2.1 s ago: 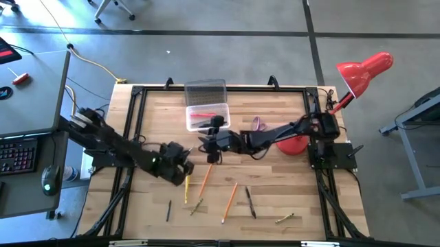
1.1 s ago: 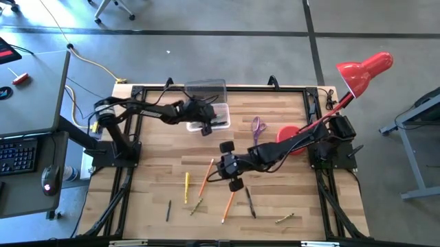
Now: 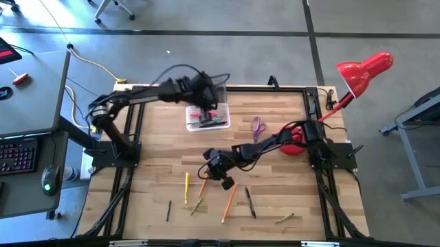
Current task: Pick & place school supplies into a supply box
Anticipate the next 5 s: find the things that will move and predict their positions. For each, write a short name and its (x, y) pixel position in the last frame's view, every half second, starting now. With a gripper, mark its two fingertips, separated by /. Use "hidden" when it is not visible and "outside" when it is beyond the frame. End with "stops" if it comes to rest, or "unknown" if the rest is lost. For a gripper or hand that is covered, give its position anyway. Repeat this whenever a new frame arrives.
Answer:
orange pencil: (206, 178) (206, 177) (209, 163) (213, 122) (208, 117) stops
robot's left gripper: (214, 104)/(214, 108) (181, 87)/(182, 91) (152, 110)/(153, 112) (157, 115)/(157, 116) (158, 115)/(158, 116) (158, 116)/(158, 117) (159, 122)/(159, 124) (163, 162)/(164, 163) (178, 159)/(179, 160) (184, 164)/(184, 165) (185, 161)/(186, 162)
robot's right gripper: (208, 178)/(206, 174) (209, 178)/(207, 176) (205, 167)/(205, 167) (209, 117)/(209, 117) (207, 114)/(206, 114) (205, 115)/(205, 113) (195, 122)/(195, 121) (201, 130)/(201, 129) (211, 137)/(211, 136) (252, 129)/(252, 129) (246, 169)/(246, 169)

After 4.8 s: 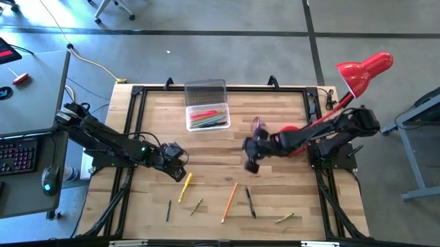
black pen: (250, 202) (250, 202) (250, 202) (250, 202) (251, 202) hidden hidden hidden (212, 121) stops
robot's right gripper: (245, 152)/(245, 152) (246, 183)/(246, 181) (248, 193)/(250, 188) (247, 191)/(249, 187) (246, 195)/(248, 191) (246, 187)/(246, 187) (234, 154)/(234, 154) (205, 119)/(205, 119) (209, 118)/(209, 116) (219, 140)/(219, 135) (265, 198)/(263, 193)

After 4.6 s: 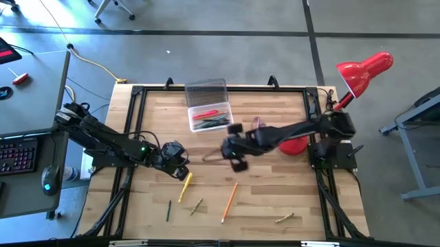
yellow-green crayon: (285, 218) (285, 218) (285, 218) (285, 218) (282, 217) hidden hidden hidden hidden (212, 117) (212, 117)
robot's right gripper: (229, 151)/(228, 146) (272, 203)/(270, 198) (282, 223)/(279, 218) (282, 224)/(279, 220) (275, 219)/(275, 218) (238, 185)/(238, 185) (210, 120)/(210, 120) (208, 119)/(208, 118) (211, 126)/(211, 123) (225, 187)/(223, 184) (233, 197)/(231, 195)

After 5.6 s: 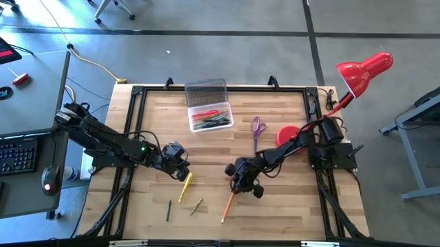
orange pencil with eraser: (230, 203) (224, 202) (217, 128) (210, 117) stops
robot's left gripper: (189, 163)/(190, 164) (189, 163)/(190, 164) (189, 163)/(190, 164) (189, 162)/(190, 163) (188, 168)/(189, 169) (184, 178)/(185, 179) (179, 186)/(179, 187) (178, 176)/(179, 177) stops
robot's right gripper: (235, 194)/(233, 192) (230, 193)/(230, 193) (212, 128)/(212, 127) (219, 119)/(219, 119) (217, 117)/(217, 115) (208, 133)/(207, 132) (202, 170)/(201, 169) (244, 139)/(244, 138) (270, 133)/(270, 133) (267, 136)/(267, 133) (264, 131)/(263, 128)

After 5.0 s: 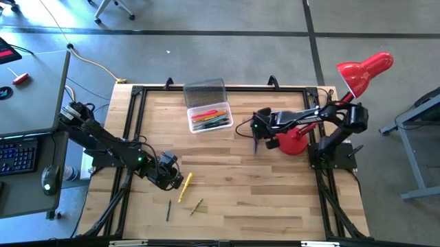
purple scissors: (257, 134) (257, 134) (245, 134) (212, 109) (212, 116) stops
robot's left gripper: (180, 173)/(181, 174) (180, 172)/(181, 173) (181, 172)/(181, 173) (181, 171)/(182, 172) (181, 171)/(182, 172) (181, 171)/(182, 172) (181, 171)/(182, 172) (181, 172)/(182, 173) (176, 181)/(177, 182) stops
robot's right gripper: (264, 131)/(263, 128) (264, 133)/(263, 132) (252, 134)/(252, 133) (218, 115)/(218, 115) (224, 111)/(224, 111) (228, 112)/(228, 112) (222, 118)/(222, 117) (221, 117)/(222, 115) (207, 163)/(205, 160) (201, 201)/(198, 197) (200, 206)/(197, 202)

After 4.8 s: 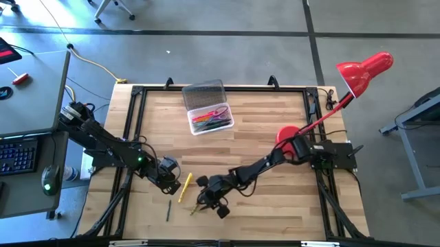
olive green crayon: (197, 207) (196, 204) (200, 161) (205, 122) stops
robot's left gripper: (176, 180)/(177, 181) (176, 180)/(177, 181) (177, 179)/(178, 180) (179, 176)/(180, 177) (179, 176)/(180, 177) (183, 180)/(184, 181) (179, 186)/(180, 187) (163, 200)/(164, 200) (163, 200)/(164, 200) (166, 209)/(167, 210) (167, 211)/(168, 212)
robot's right gripper: (200, 209)/(197, 205) (200, 202)/(198, 198) (197, 184)/(196, 183) (207, 121)/(207, 120) (210, 116)/(210, 115) (203, 131)/(203, 129) (193, 176)/(191, 172) (191, 170)/(189, 166) stops

